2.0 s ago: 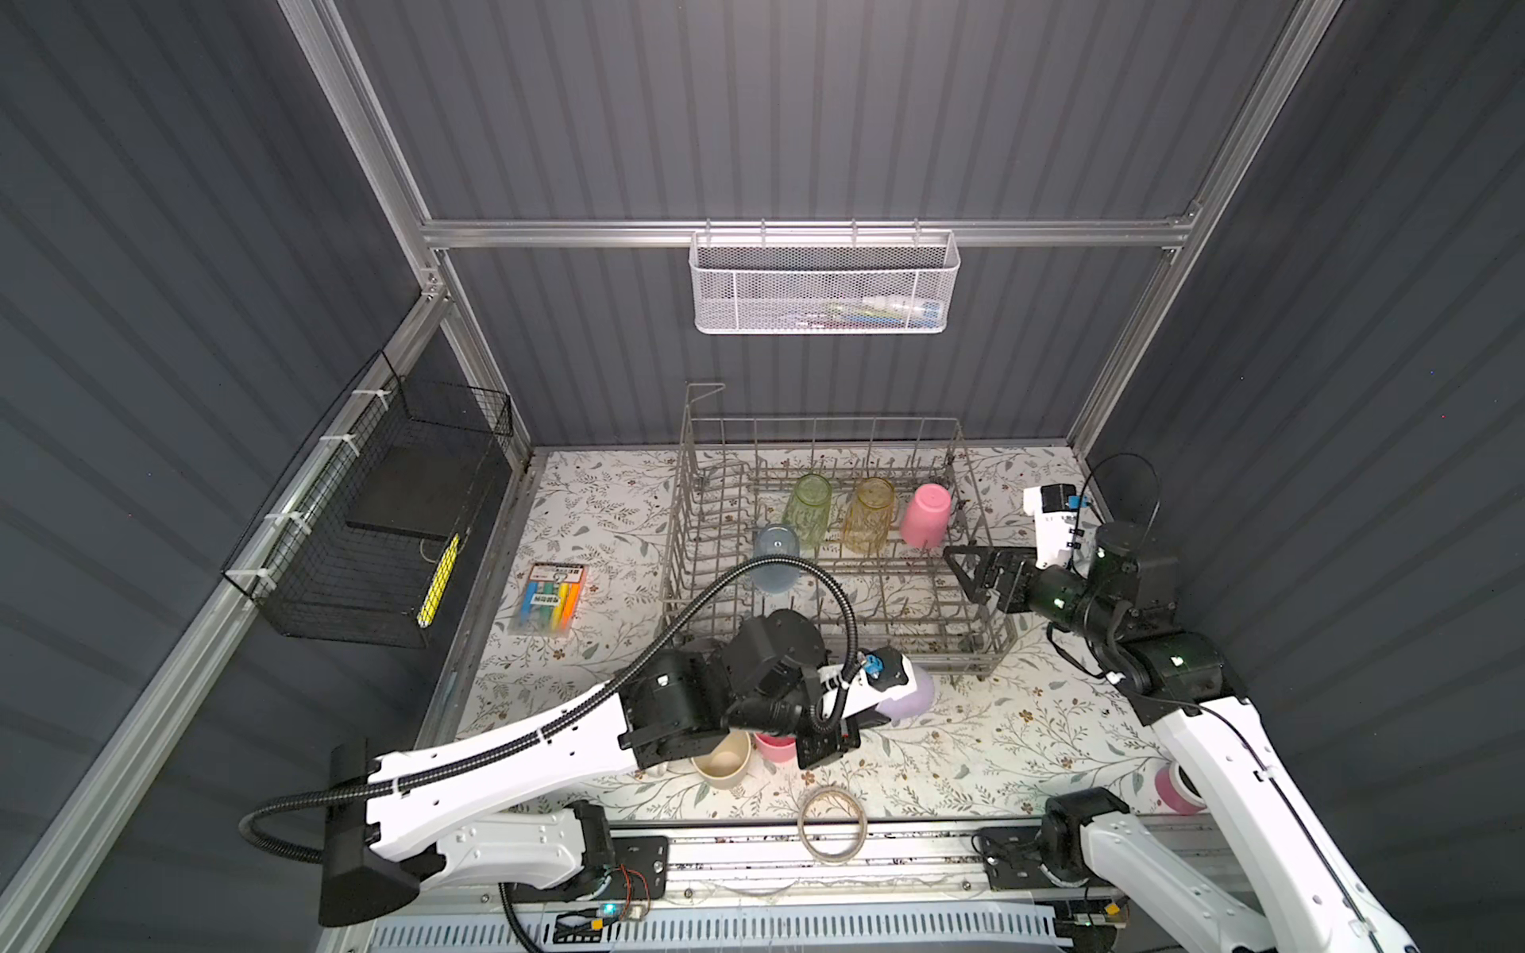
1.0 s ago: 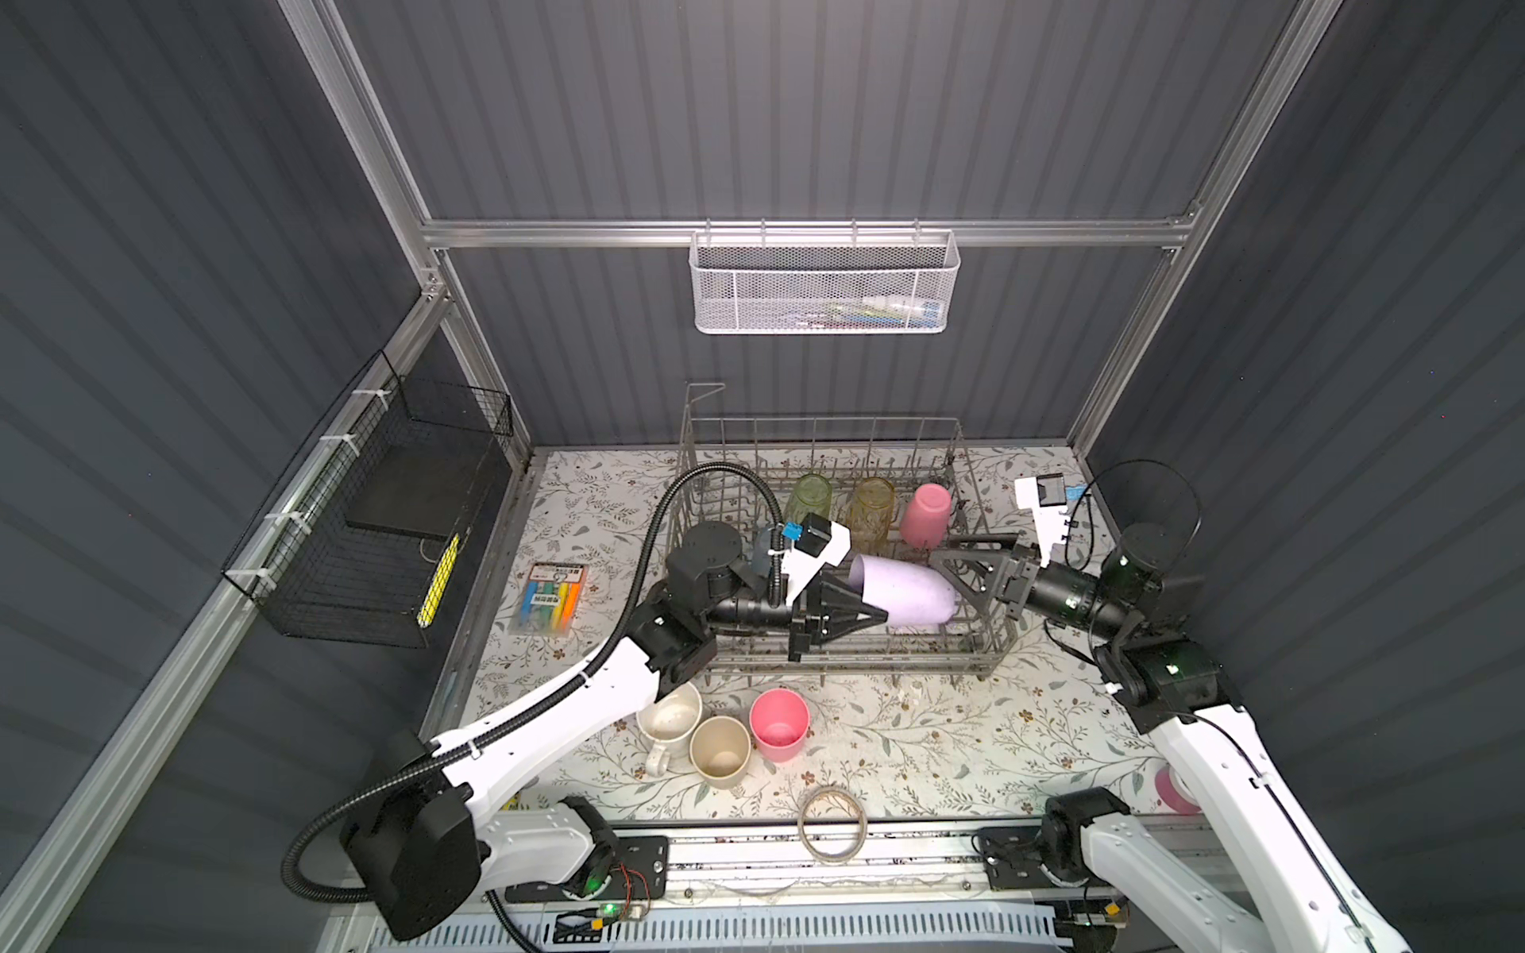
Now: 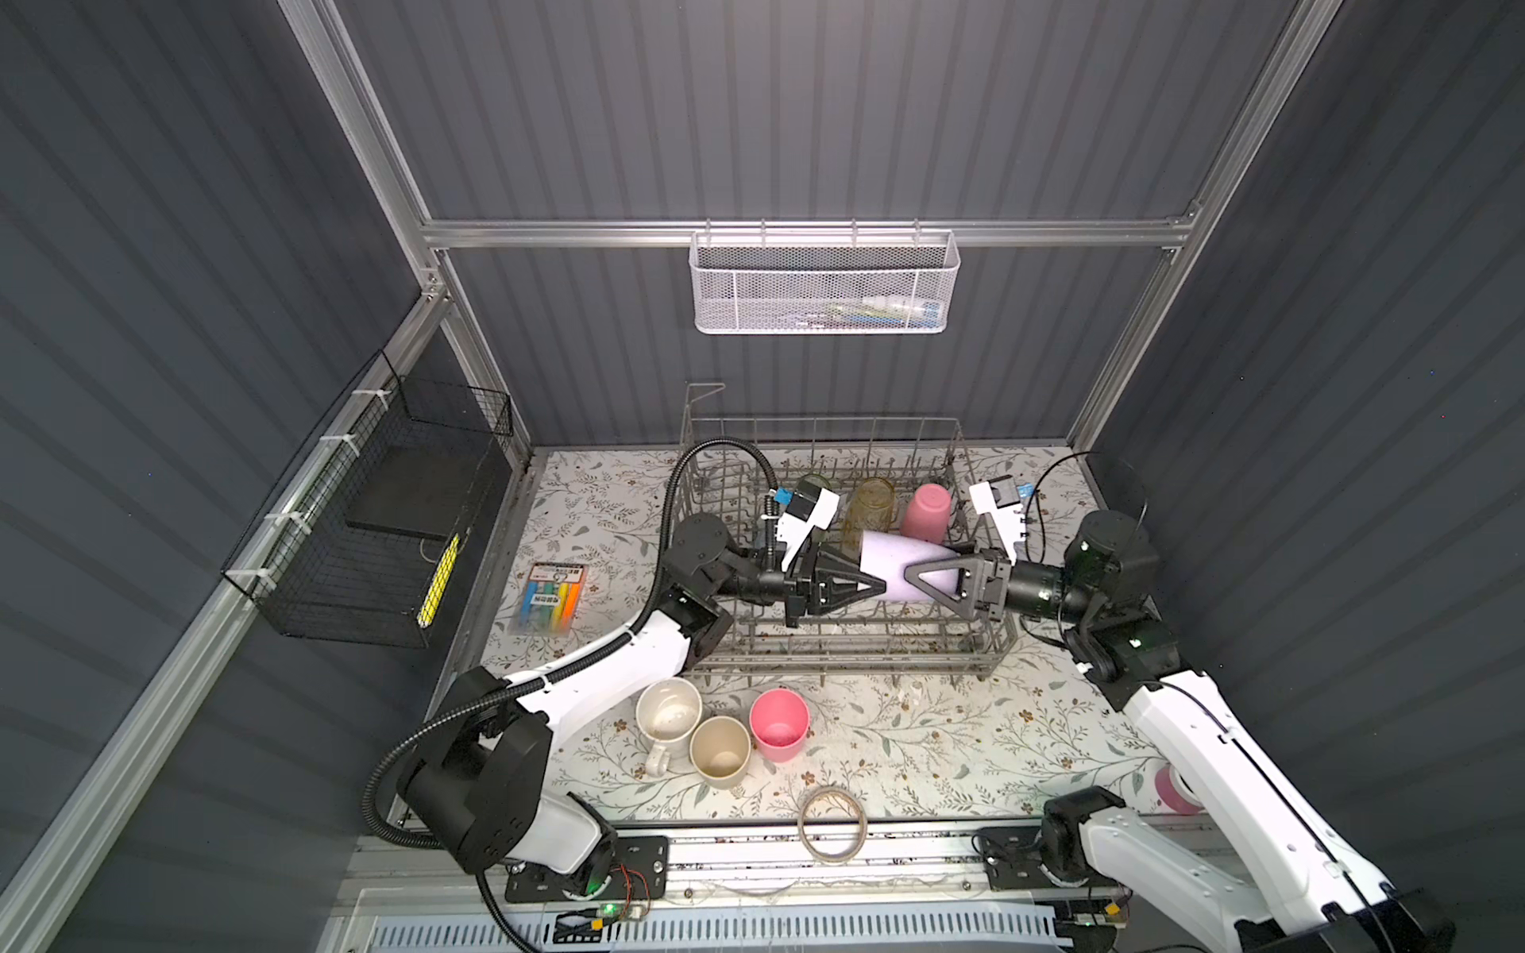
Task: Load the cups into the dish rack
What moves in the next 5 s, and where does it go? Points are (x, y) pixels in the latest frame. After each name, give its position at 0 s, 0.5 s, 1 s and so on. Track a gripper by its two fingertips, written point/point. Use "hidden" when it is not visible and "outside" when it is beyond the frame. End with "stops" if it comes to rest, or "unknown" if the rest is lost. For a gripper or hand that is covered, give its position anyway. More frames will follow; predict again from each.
lavender cup: (908, 567) (906, 568) (903, 569) (930, 555) (940, 549) (949, 544) (950, 546) (950, 548) (945, 546) stops
robot's left gripper: (886, 584)/(885, 587) (885, 587)/(884, 590) (884, 574)/(882, 600) (866, 571)/(868, 602) (856, 585)/(861, 614) (850, 593)/(856, 622) (849, 598)/(854, 627) stops
robot's right gripper: (905, 577)/(908, 561) (898, 577)/(900, 564) (898, 575)/(902, 564) (930, 553)/(947, 551) (951, 534)/(986, 539) (945, 531)/(986, 534) (943, 533)/(984, 534) (940, 536)/(980, 537) (934, 533)/(975, 533) stops

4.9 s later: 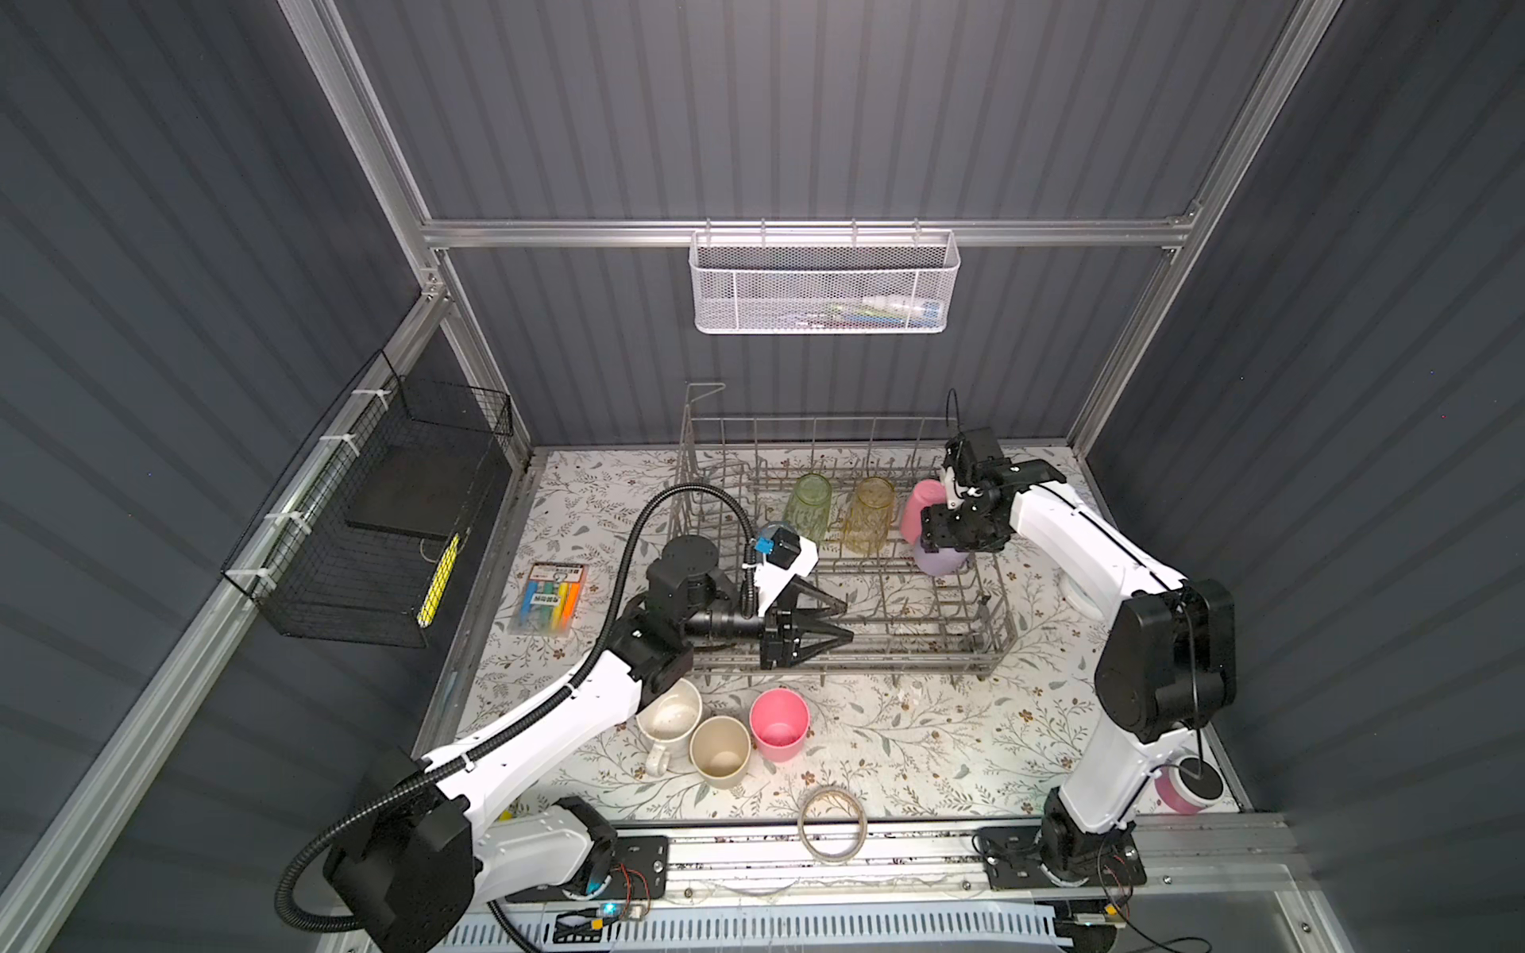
robot's left gripper: (846, 608)/(851, 636) (846, 608)/(851, 635) (845, 608)/(851, 635) (844, 608)/(849, 635) (838, 610)/(845, 637) (821, 599)/(835, 627) (807, 605)/(823, 635) (748, 566)/(797, 601) (699, 549)/(760, 566) stops
robot's right gripper: (926, 539)/(966, 538) (919, 545)/(963, 543) (912, 550)/(959, 547) (924, 537)/(975, 536) (931, 521)/(980, 519) (906, 582)/(943, 561) (851, 654)/(875, 621) (804, 733)/(814, 699) (777, 756)/(783, 722) (773, 759)/(776, 733) (774, 749)/(775, 745)

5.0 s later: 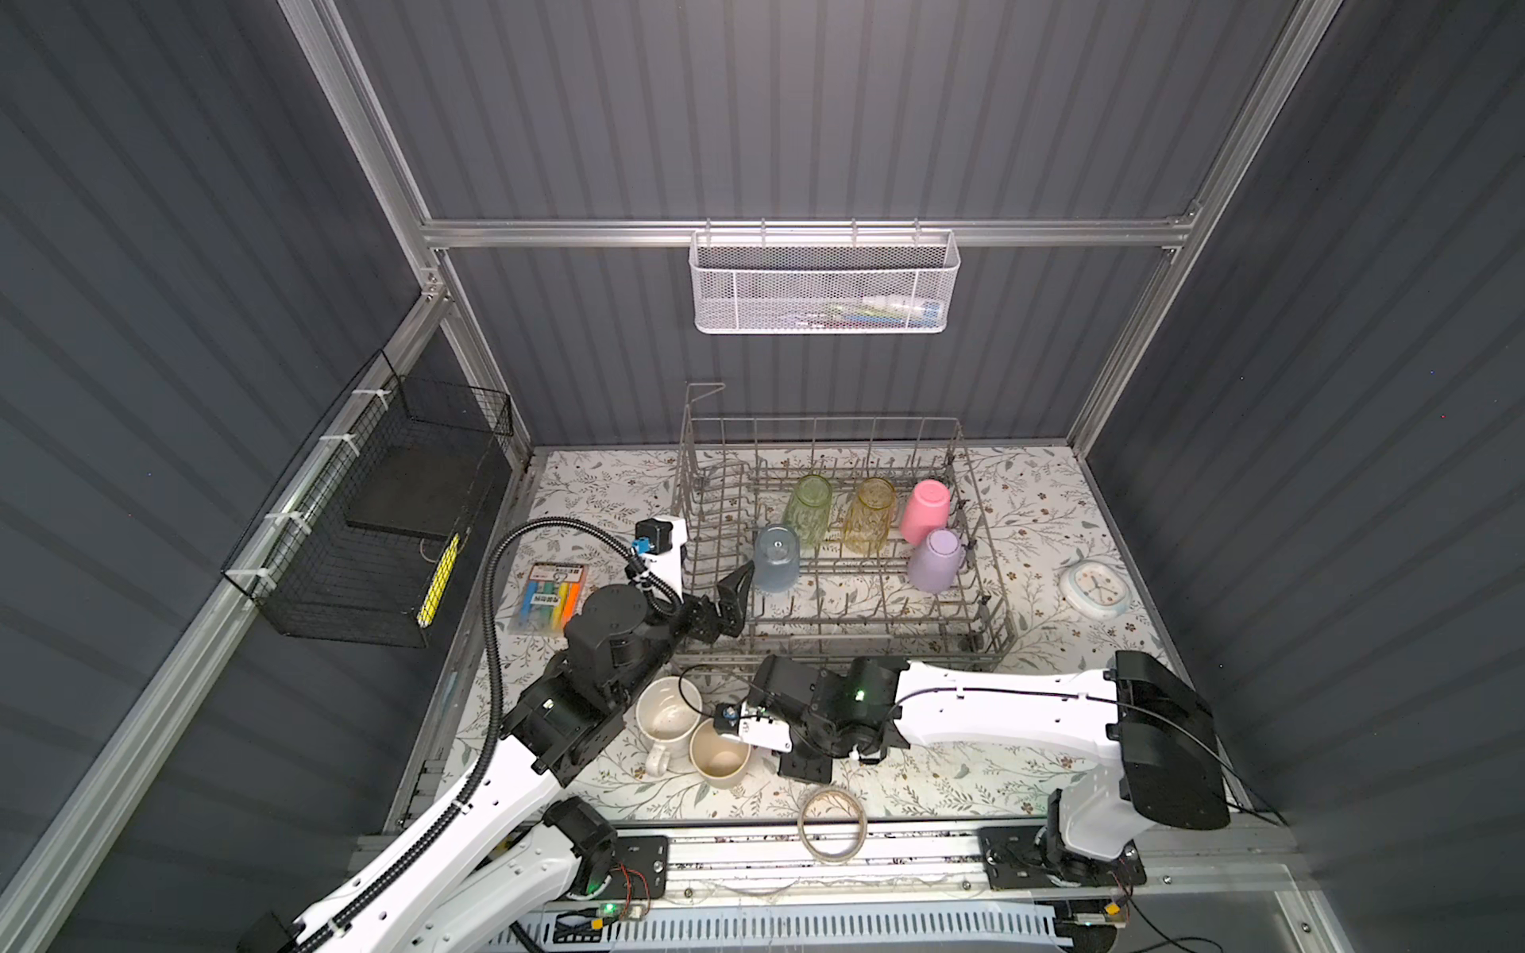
pink cup: hidden (779, 705) (793, 672) (822, 638) (846, 611) (862, 590) (858, 580) (853, 579) (851, 580) (852, 575) (857, 531)
robot's left gripper: (688, 550)/(751, 565) (691, 551)/(754, 567) (735, 554)/(790, 579) (776, 546)/(819, 583) (822, 552)/(840, 592) (839, 562)/(845, 605) (841, 567)/(846, 603) (845, 567)/(849, 597) (847, 568)/(849, 594) (842, 567)/(847, 595) (841, 513)/(861, 536)
robot's right gripper: (774, 749)/(775, 745) (779, 726)/(780, 724) (807, 684)/(807, 683) (841, 655)/(841, 654) (871, 623)/(871, 622) (890, 602)/(890, 601) (884, 593)/(883, 593) (878, 592)/(878, 591) (878, 591)/(877, 590) (903, 589)/(903, 576) (972, 549)/(990, 544)

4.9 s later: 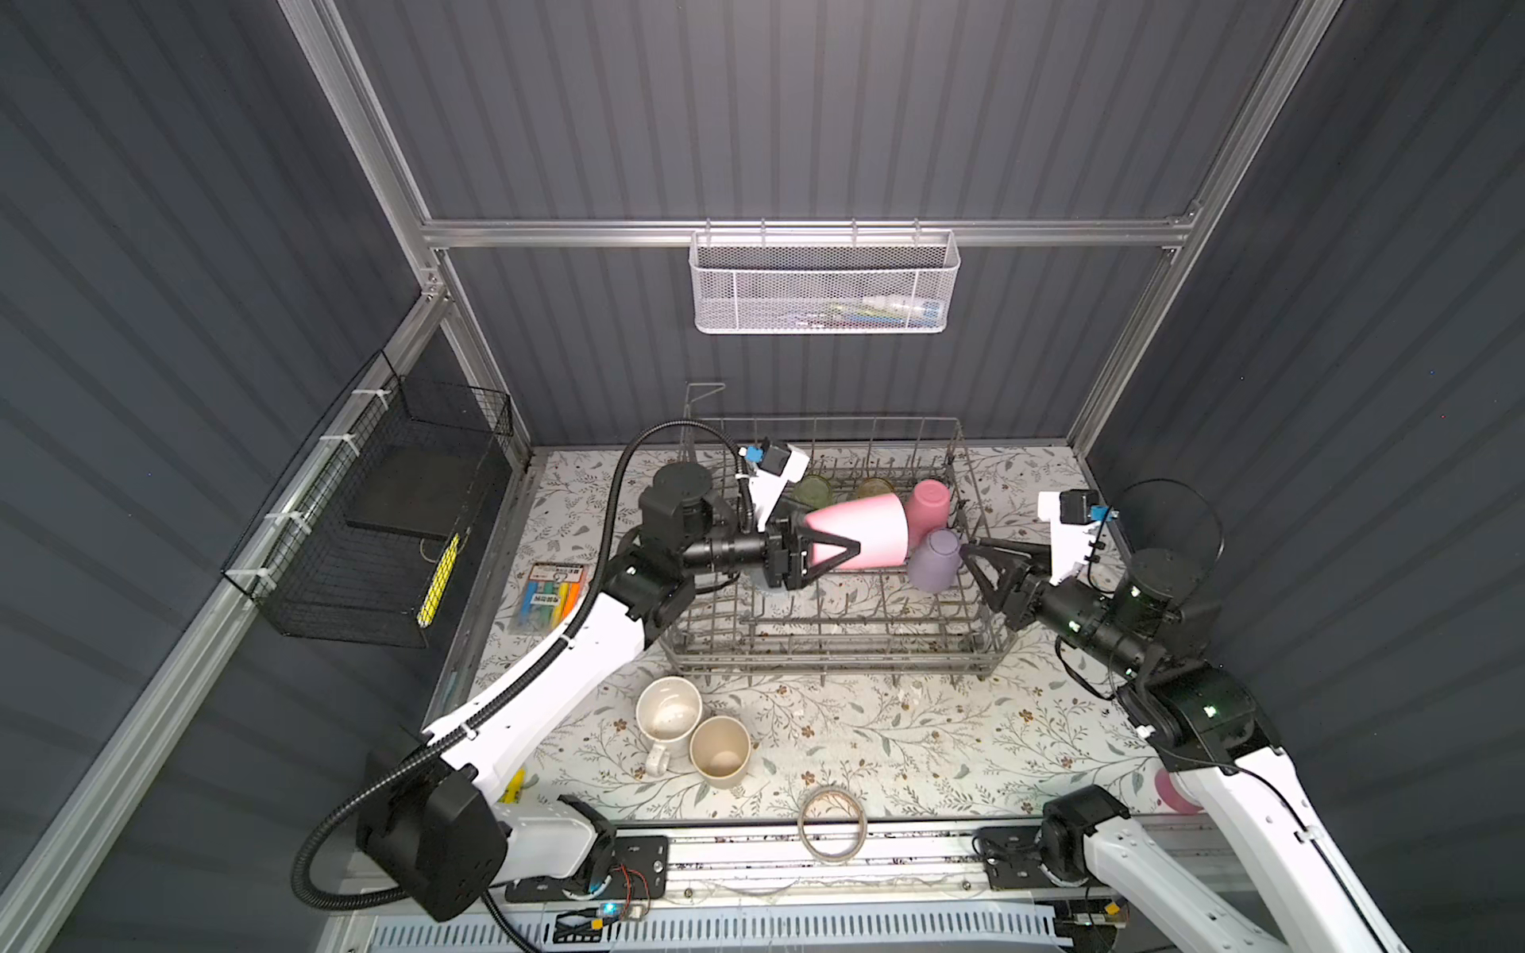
robot's right gripper: (962, 547)/(979, 541) (995, 555)/(1018, 554) (993, 560)/(1018, 559) stops

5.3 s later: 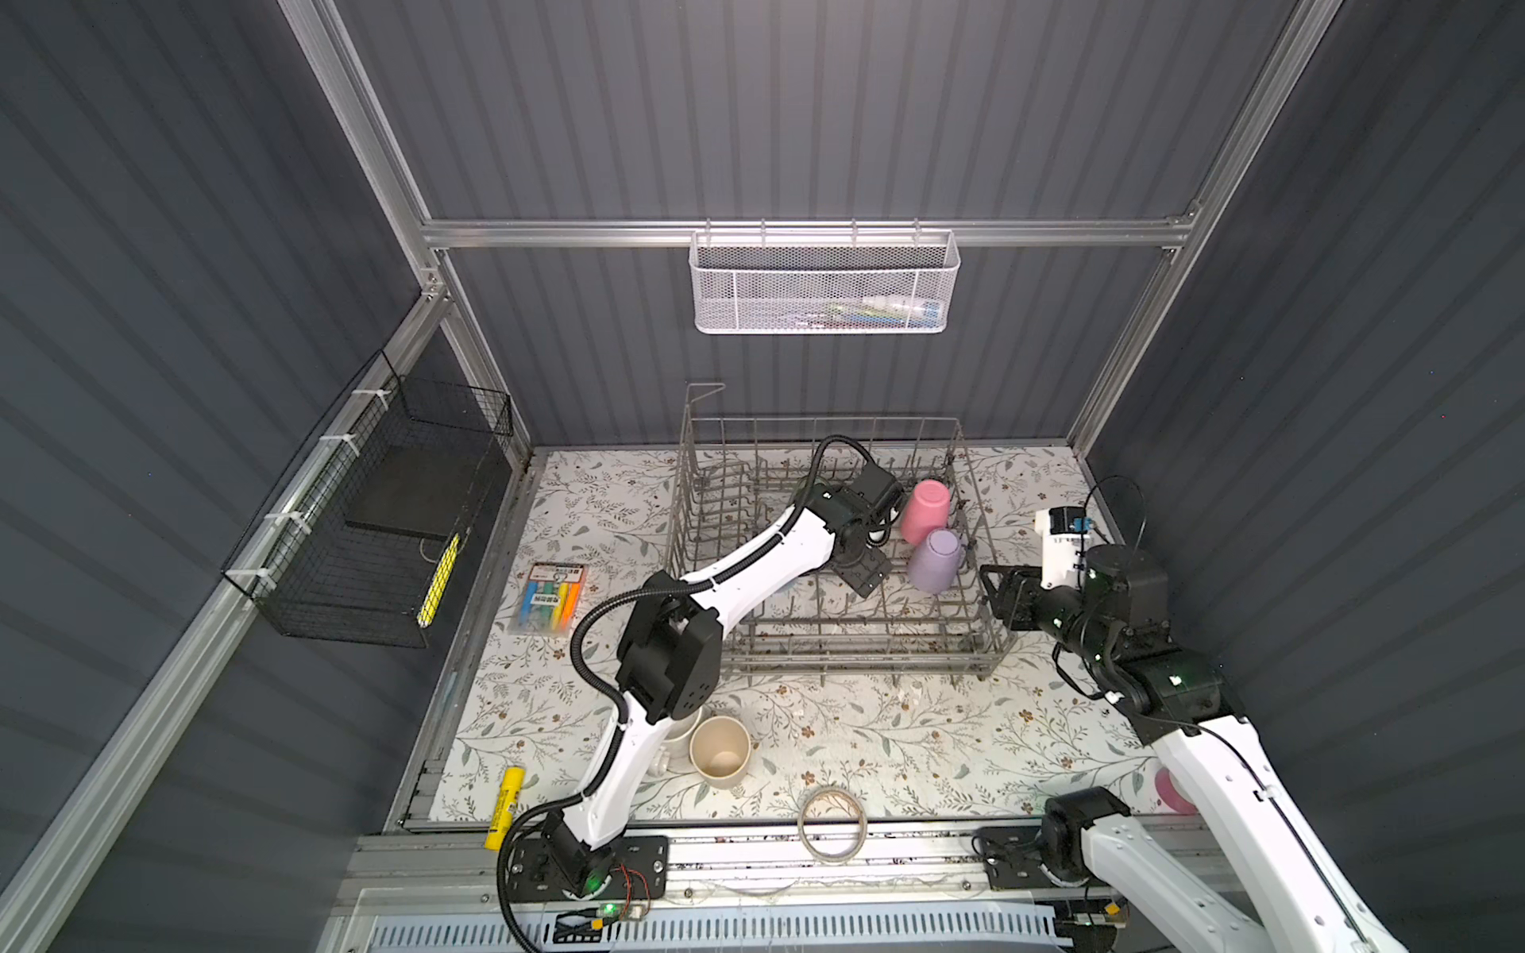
robot's left gripper: (831, 545)/(869, 579) (828, 535)/(868, 570) (828, 524)/(870, 559) (815, 503)/(864, 539) (748, 516)/(806, 549) (687, 540)/(753, 562) (643, 533)/(718, 541) (585, 528)/(661, 520) (586, 524)/(661, 515) (597, 523)/(671, 515) (637, 515)/(709, 514)
robot's right gripper: (983, 566)/(1012, 566) (983, 566)/(1013, 566) (982, 566)/(1012, 566) (979, 567)/(1009, 567) (928, 595)/(952, 581) (812, 687)/(823, 650) (737, 753)/(740, 716) (720, 786)/(719, 751) (719, 791)/(718, 767) (717, 778)/(717, 776) (744, 731)/(744, 729)

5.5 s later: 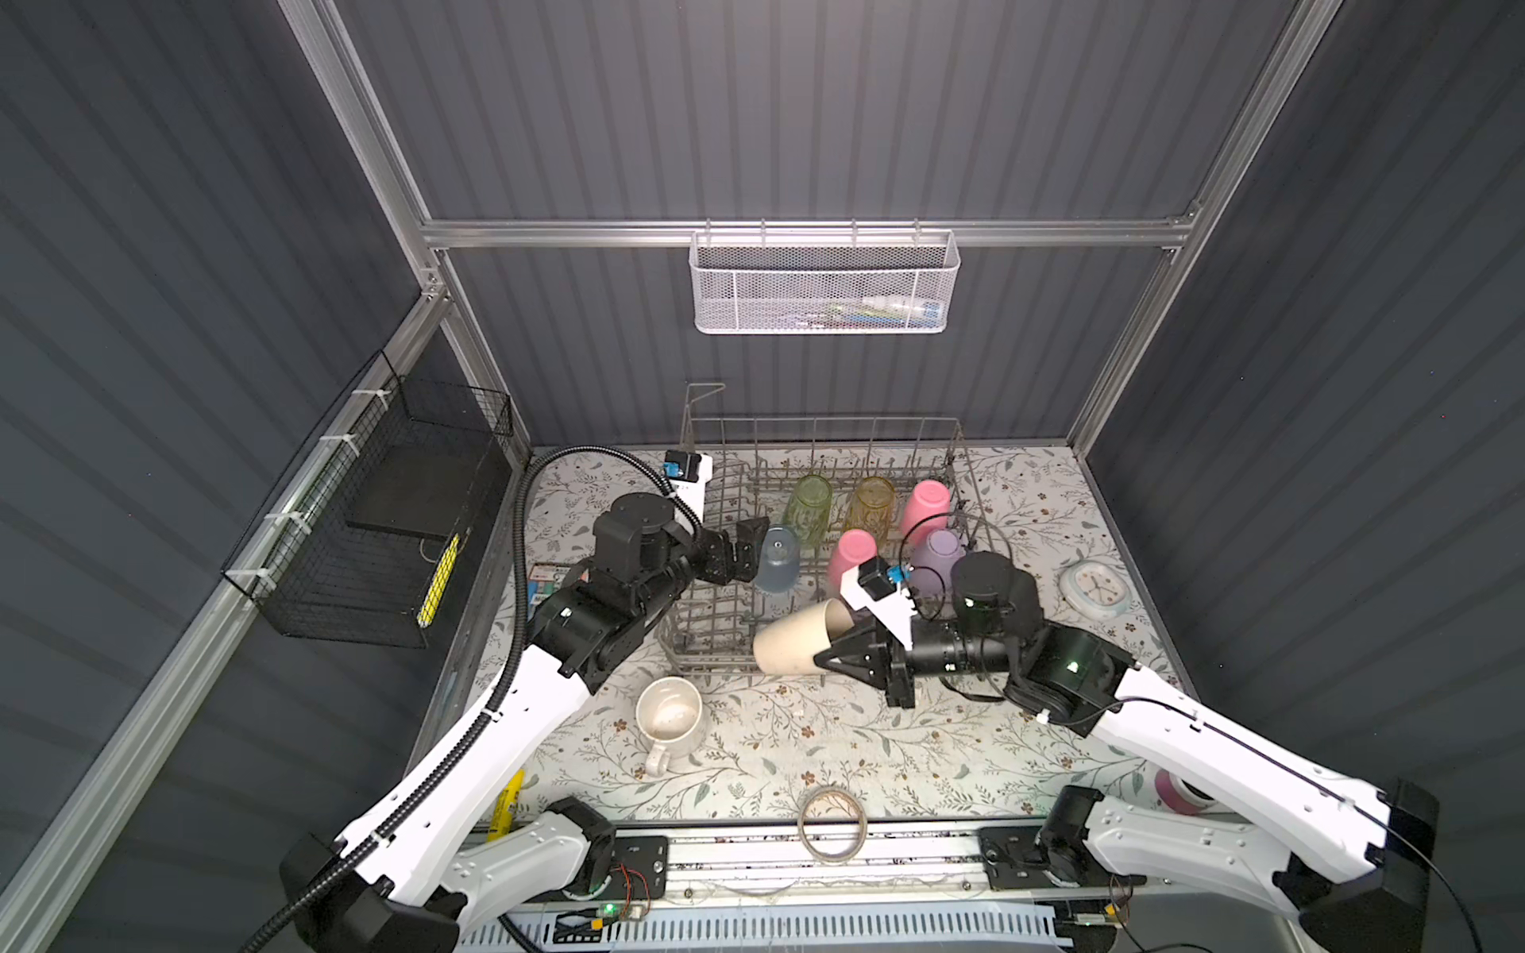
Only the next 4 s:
beige cup: (803, 639) (828, 613) (850, 588) (848, 579) (845, 574) (843, 574) (843, 574) (838, 576) (817, 562)
robot's left gripper: (702, 509)/(765, 521) (772, 517)/(815, 552) (820, 539)/(837, 583) (832, 552)/(841, 593) (842, 559)/(849, 595) (844, 563)/(851, 593) (845, 561)/(852, 592) (835, 560)/(846, 593) (807, 556)/(829, 586)
robot's right gripper: (817, 654)/(817, 653) (859, 619)/(859, 618) (882, 602)/(882, 601) (881, 590)/(880, 589) (876, 588)/(875, 587) (876, 590)/(875, 589) (880, 592)/(875, 584) (914, 594)/(910, 580) (933, 594)/(939, 584)

